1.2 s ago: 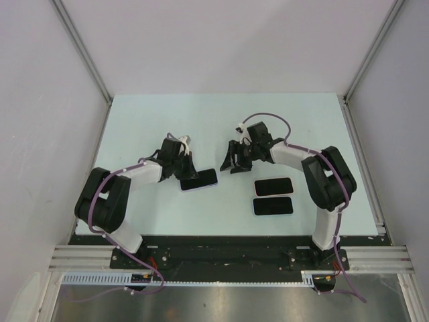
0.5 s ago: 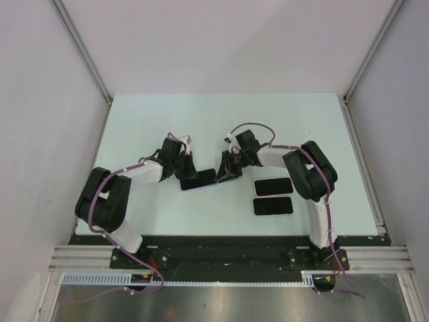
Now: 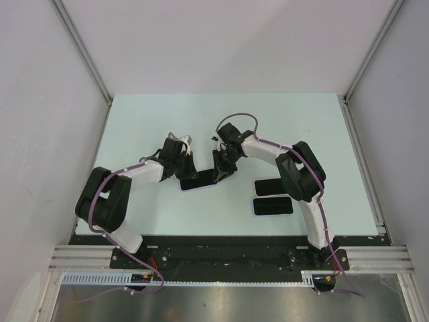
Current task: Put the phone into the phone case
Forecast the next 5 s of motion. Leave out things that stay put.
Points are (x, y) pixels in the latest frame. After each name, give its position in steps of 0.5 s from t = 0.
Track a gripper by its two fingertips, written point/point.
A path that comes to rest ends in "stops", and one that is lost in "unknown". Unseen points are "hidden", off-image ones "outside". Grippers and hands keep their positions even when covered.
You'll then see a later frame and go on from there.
robot's left gripper: (198, 177)/(198, 177) (199, 177)/(199, 177) (199, 177)/(199, 177) (199, 177)/(199, 177) (199, 177)/(199, 177) (203, 176)/(203, 176) (205, 175)/(205, 175) (195, 176)/(195, 176) (183, 157)/(195, 159) (173, 152)/(194, 154) (168, 150)/(190, 151)
robot's right gripper: (215, 182)/(218, 181) (216, 182)/(218, 181) (216, 183)/(223, 181) (212, 174)/(218, 175) (213, 172)/(215, 173) (214, 173)/(216, 173) (215, 170)/(216, 170) (226, 156)/(227, 156) (236, 149)/(244, 149) (259, 134)/(276, 137) (268, 136)/(286, 138)

